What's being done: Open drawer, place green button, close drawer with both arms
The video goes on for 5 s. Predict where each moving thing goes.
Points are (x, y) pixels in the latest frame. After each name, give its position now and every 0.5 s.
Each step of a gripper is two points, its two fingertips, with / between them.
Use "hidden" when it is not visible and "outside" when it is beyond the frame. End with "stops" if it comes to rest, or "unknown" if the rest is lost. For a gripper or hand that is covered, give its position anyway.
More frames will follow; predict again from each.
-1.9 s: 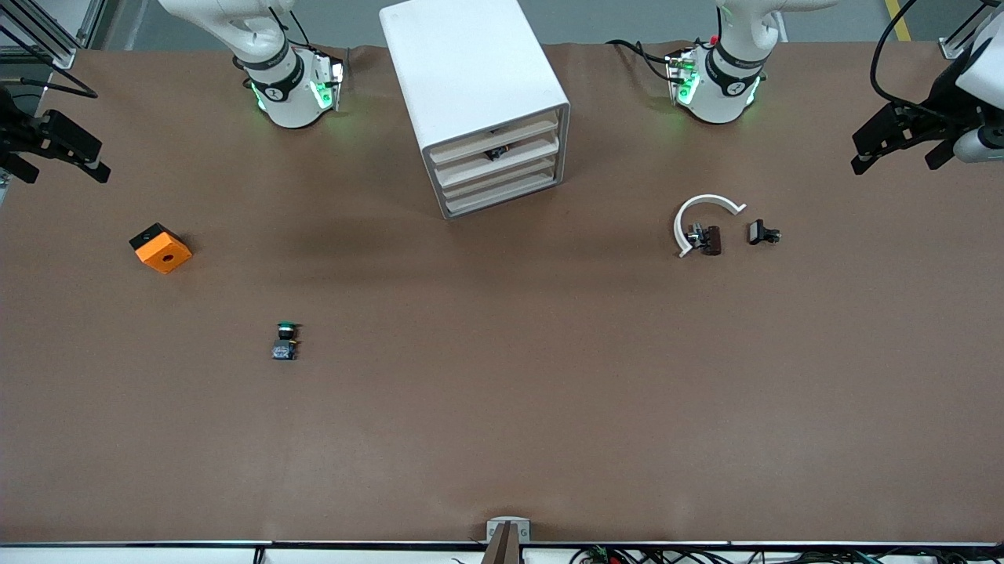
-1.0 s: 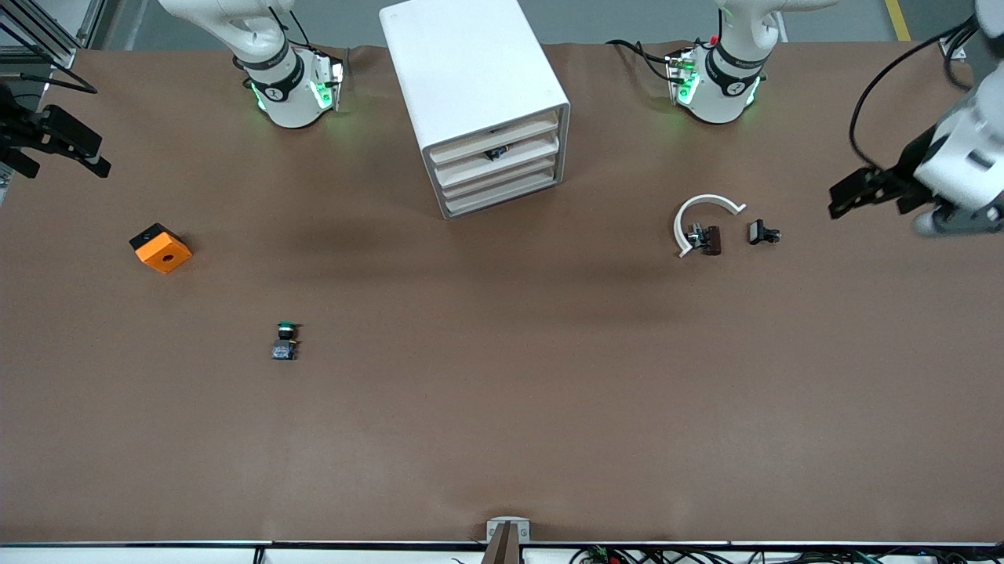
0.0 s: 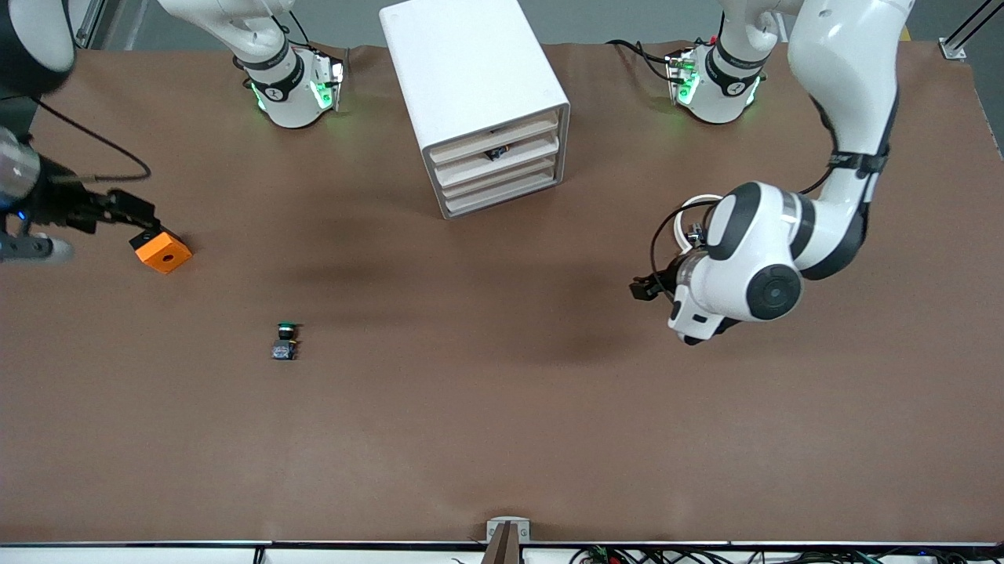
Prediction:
green push button: (286, 340) (286, 340) (286, 340) (286, 340) (286, 340) (286, 340) (286, 340) (292, 334) (303, 325) (321, 313) (344, 299)
robot's left gripper: (638, 282)/(678, 262) (585, 282)/(616, 253) (555, 280)/(571, 241) (528, 264)/(531, 223) (506, 234)/(503, 196) (500, 212)/(498, 179) (500, 195)/(499, 175) (498, 181)/(498, 165) (499, 178)/(498, 169) (503, 184)/(502, 180) (511, 207)/(511, 202)
robot's right gripper: (96, 227)/(155, 226) (131, 284)/(187, 283) (201, 311)/(251, 313) (228, 325)/(272, 329) (246, 342)/(287, 347) (257, 349)/(297, 353) (272, 351)/(293, 353) (281, 349)/(299, 352) (290, 329)/(309, 334) (294, 322)/(313, 328) (332, 307)/(350, 315)

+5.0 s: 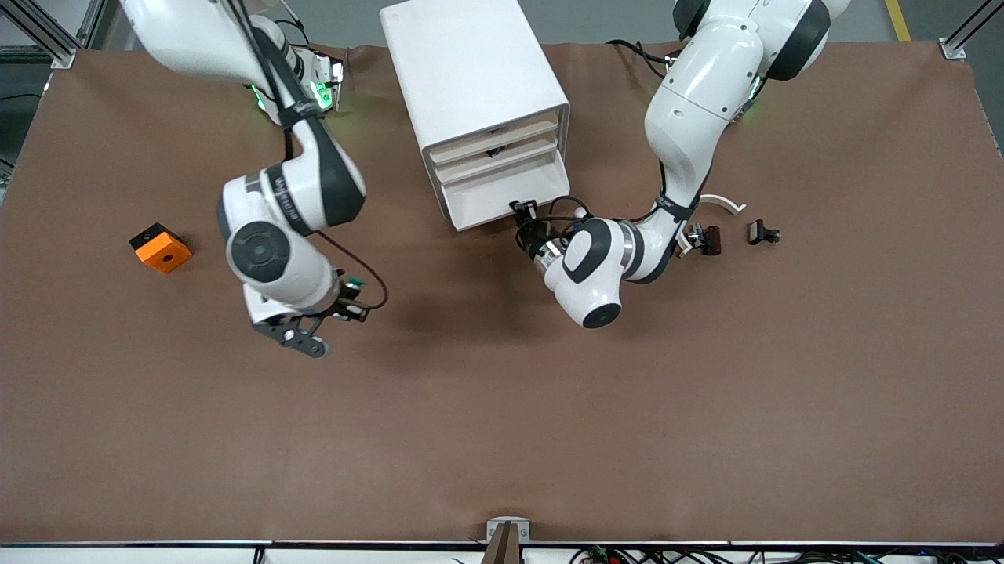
green push button: (348, 298) (427, 255) (480, 225) (501, 215) (516, 209) (518, 209) (519, 210) (519, 210) (519, 210) (519, 210) (514, 200)
white drawer: (496, 171) (502, 186) (507, 198) (509, 202) (510, 205) (510, 205) (510, 205) (510, 205) (510, 205) (510, 204) (504, 194)
robot's left gripper: (512, 208)/(511, 203) (520, 226)/(519, 221) (525, 236)/(525, 231) (526, 253)/(524, 240) (528, 282)/(522, 244) (567, 323)/(563, 280) (608, 355)/(612, 308) (613, 349)/(639, 311) (563, 310)/(600, 290) (531, 266)/(569, 256) (512, 246)/(550, 239)
robot's right gripper: (337, 305)/(355, 313) (417, 259)/(433, 271) (468, 222)/(483, 234) (498, 207)/(512, 219) (502, 203)/(516, 216) (501, 195)/(525, 215) (490, 209)/(524, 235) (411, 269)/(452, 291) (273, 305)/(323, 315) (138, 299)/(195, 296) (39, 296)/(105, 290)

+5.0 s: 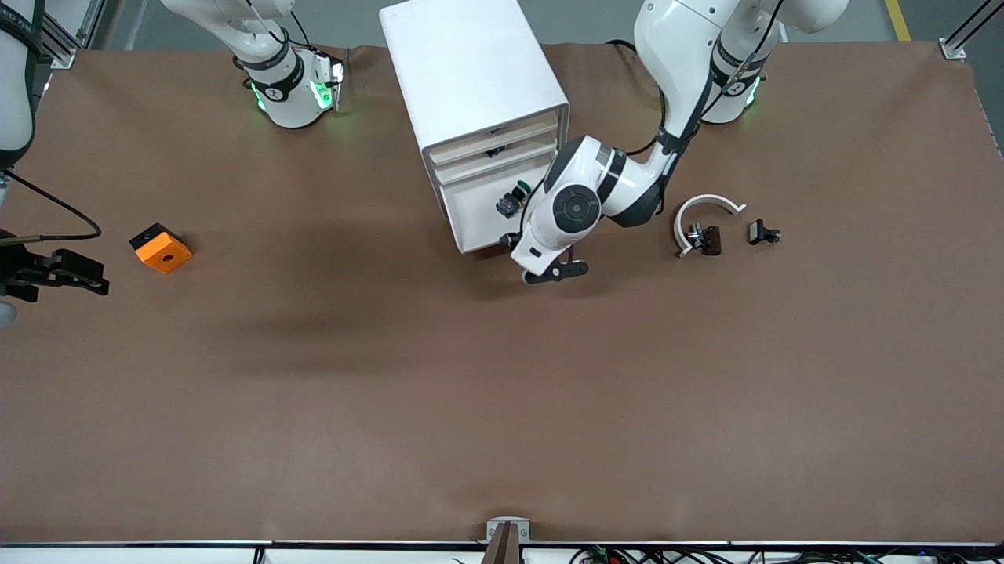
white drawer: (504, 193) (492, 163) (488, 155) stops
robot's left gripper: (511, 245)/(549, 238) (487, 213)/(525, 207) (477, 197)/(514, 190) (471, 197)/(508, 188) (498, 247)/(536, 236) (574, 310)/(617, 296) (688, 337)/(736, 318) (795, 275)/(857, 263) (837, 192)/(906, 189) (832, 159)/(900, 157) (831, 159)/(898, 155)
robot's right gripper: (39, 295)/(104, 288) (64, 273)/(128, 263) (11, 204)/(82, 196) (24, 198)/(93, 191) (36, 199)/(104, 192) (33, 199)/(101, 195) (45, 196)/(109, 194) (47, 192)/(111, 190) (46, 192)/(110, 191) (44, 184)/(108, 184) (46, 181)/(110, 182)

